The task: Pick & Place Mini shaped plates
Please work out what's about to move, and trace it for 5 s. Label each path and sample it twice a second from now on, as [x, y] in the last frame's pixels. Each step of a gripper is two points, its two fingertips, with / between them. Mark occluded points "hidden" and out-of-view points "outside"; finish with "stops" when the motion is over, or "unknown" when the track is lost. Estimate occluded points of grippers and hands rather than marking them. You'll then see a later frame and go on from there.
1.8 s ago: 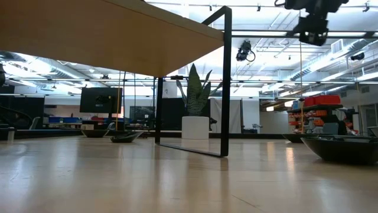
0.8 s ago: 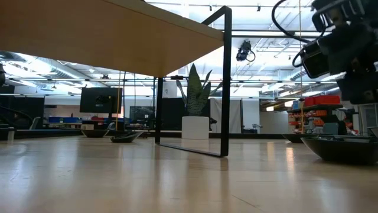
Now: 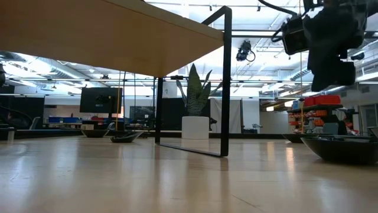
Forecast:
black bowl: [345, 150] [345, 150] [345, 150] [345, 150] [345, 150] [345, 150] [344, 151] [343, 151] [331, 147] [274, 126] [228, 112]
robot's right gripper: [310, 72]/[314, 92] [310, 97]/[317, 110] [308, 97]/[311, 109] [305, 100]/[305, 112] [322, 123]/[318, 133] [332, 136]/[324, 145] [331, 138]/[326, 143] [327, 139]/[327, 140] [329, 138]/[329, 138] [290, 111]/[290, 111] [241, 98]/[241, 98]

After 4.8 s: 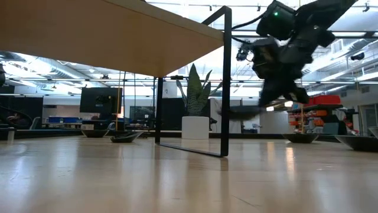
black bowl: [240, 113] [208, 110] [176, 107] [157, 125] [154, 133] [156, 136] stops
robot's left gripper: [148, 11]/outside [148, 11]/outside [148, 11]/outside [148, 11]/outside [148, 12]/outside [148, 12]/outside [149, 19]/[153, 8] [143, 44]/[153, 34] [115, 73]/[125, 65] [110, 108]/[123, 102] [111, 133]/[126, 126]
robot's right gripper: [260, 106]/[260, 106] [224, 100]/[224, 100] [191, 102]/[191, 102] [176, 124]/[176, 124] [176, 132]/[176, 132] [174, 130]/[178, 133] [170, 94]/[180, 107] [199, 45]/[204, 57] [210, 40]/[216, 49] [211, 41]/[217, 51] [214, 45]/[220, 55]

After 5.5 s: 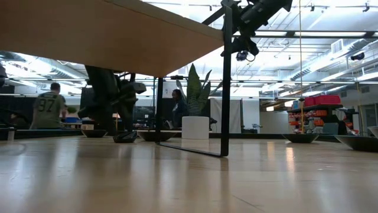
small black shaped dish: [125, 137] [126, 137] [126, 137] [125, 137] [118, 111] hidden hidden hidden hidden hidden hidden
robot's left gripper: [120, 142]/[134, 136] [121, 145]/[132, 141] [125, 143]/[128, 142] [125, 143]/[125, 143] [117, 121]/[117, 121] [137, 54]/[137, 54] outside outside outside outside [108, 11]/[107, 11]

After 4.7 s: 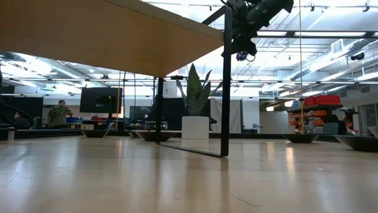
robot's left gripper: [102, 4]/[102, 4] [109, 11]/[108, 11] [113, 12]/[104, 11] outside [160, 40]/[158, 38] [147, 72]/[149, 66] [147, 95]/[152, 90] [148, 120]/[155, 116] [145, 138]/[152, 135] stops

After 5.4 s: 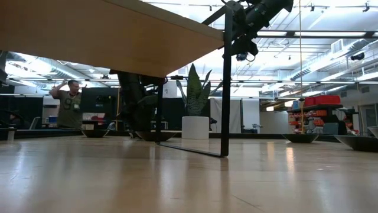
black bowl: [156, 136] [156, 136] [156, 136] [155, 123] [155, 113] hidden hidden hidden hidden hidden hidden
robot's left gripper: [144, 144]/[151, 142] [150, 139]/[153, 139] [151, 139]/[151, 139] [148, 129]/[148, 129] [150, 98]/[150, 98] [148, 56]/[148, 56] [142, 22]/[142, 22] outside outside outside outside
robot's right gripper: [217, 49]/[223, 57] [218, 49]/[223, 57] [218, 49]/[223, 57] [218, 49]/[223, 57] [218, 49]/[223, 57] [218, 49]/[223, 57] [221, 42]/[223, 49] [230, 31]/[230, 31] [237, 29]/[237, 30] stops

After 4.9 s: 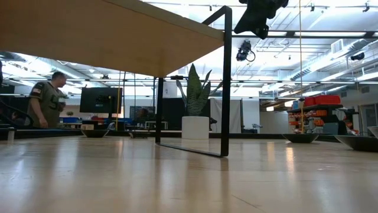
robot's left gripper: outside [51, 0]/outside outside [47, 0]/outside outside outside outside outside [37, 0]/outside [72, 27]/[63, 14] [97, 51]/[92, 41]

